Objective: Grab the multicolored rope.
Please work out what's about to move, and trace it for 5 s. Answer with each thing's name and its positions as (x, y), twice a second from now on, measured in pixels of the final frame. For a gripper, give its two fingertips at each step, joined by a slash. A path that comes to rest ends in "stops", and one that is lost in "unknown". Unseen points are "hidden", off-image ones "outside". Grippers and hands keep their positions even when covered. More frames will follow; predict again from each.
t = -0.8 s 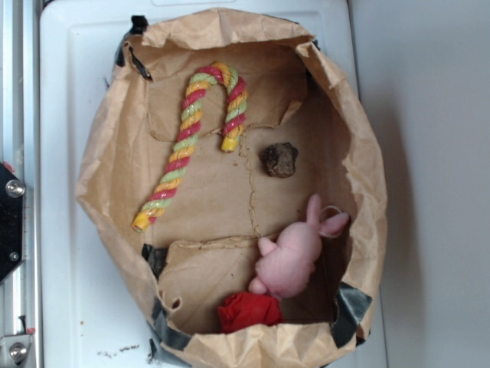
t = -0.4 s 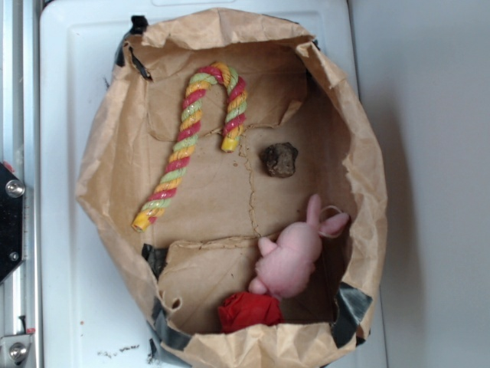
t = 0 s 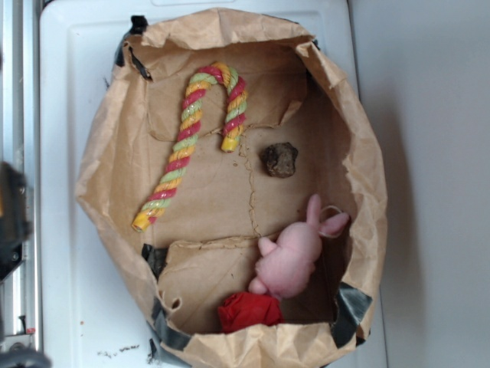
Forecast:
black robot gripper: outside outside (178, 274)/(188, 188) (196, 222)/(200, 138) (201, 212)/(200, 130) (170, 203)/(153, 126) (191, 180)/(159, 110) (223, 160)/(179, 97) (220, 163)/(177, 102) (212, 174)/(173, 114) (201, 192)/(167, 132)

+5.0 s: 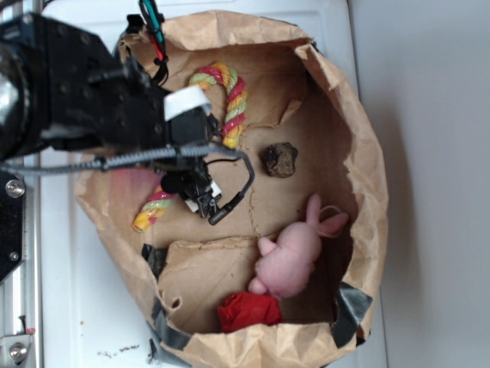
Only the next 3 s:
multicolored twisted rope: (191, 136) (193, 138) (193, 137) (195, 130) (184, 133) (173, 147) (175, 173)
black robot gripper: (201, 192)/(167, 132) (198, 180)/(173, 147) (195, 172)/(178, 151) (197, 160)/(184, 141) (189, 156)/(180, 135) (183, 166)/(177, 141) (187, 195)/(182, 168)

